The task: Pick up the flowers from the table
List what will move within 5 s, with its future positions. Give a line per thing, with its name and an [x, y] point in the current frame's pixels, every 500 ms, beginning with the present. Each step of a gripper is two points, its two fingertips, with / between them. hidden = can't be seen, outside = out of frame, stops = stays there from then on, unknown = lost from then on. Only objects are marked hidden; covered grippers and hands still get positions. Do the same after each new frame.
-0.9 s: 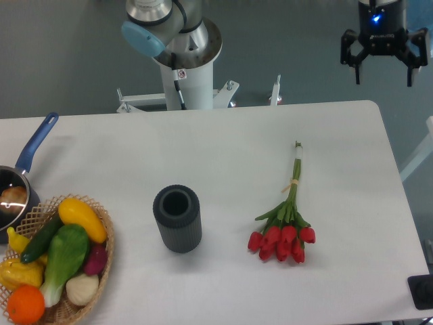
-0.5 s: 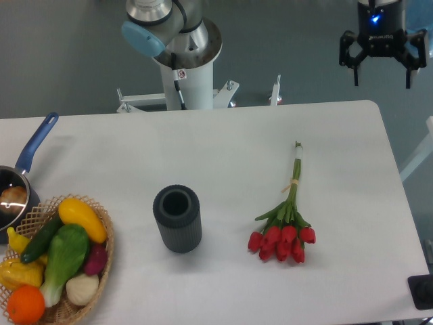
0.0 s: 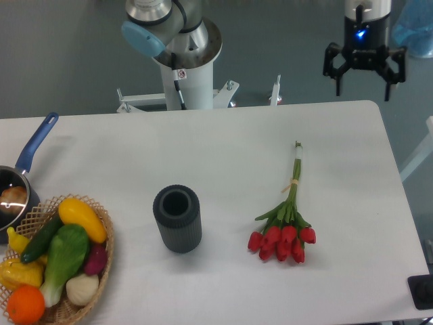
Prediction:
gripper: [385, 100]/[340, 95] [367, 105]/[324, 100] [342, 141]/[303, 132] [327, 165]/[292, 153] [323, 190]/[289, 176] [320, 191]/[287, 177] [313, 198]/[281, 183] [310, 203]/[278, 187] [308, 205]/[276, 190] [305, 209]/[276, 196] [301, 209]/[280, 199]

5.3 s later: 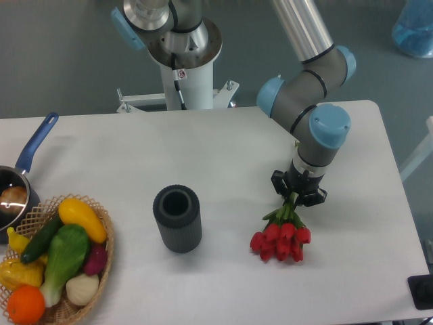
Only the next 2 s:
red tulip bouquet: [284, 222] [289, 223] [305, 226] [325, 228] [341, 229]
gripper: [295, 207]/[285, 202] [293, 205]/[292, 205] [311, 207]/[310, 206] [328, 210]/[326, 210] [339, 207]/[337, 206]

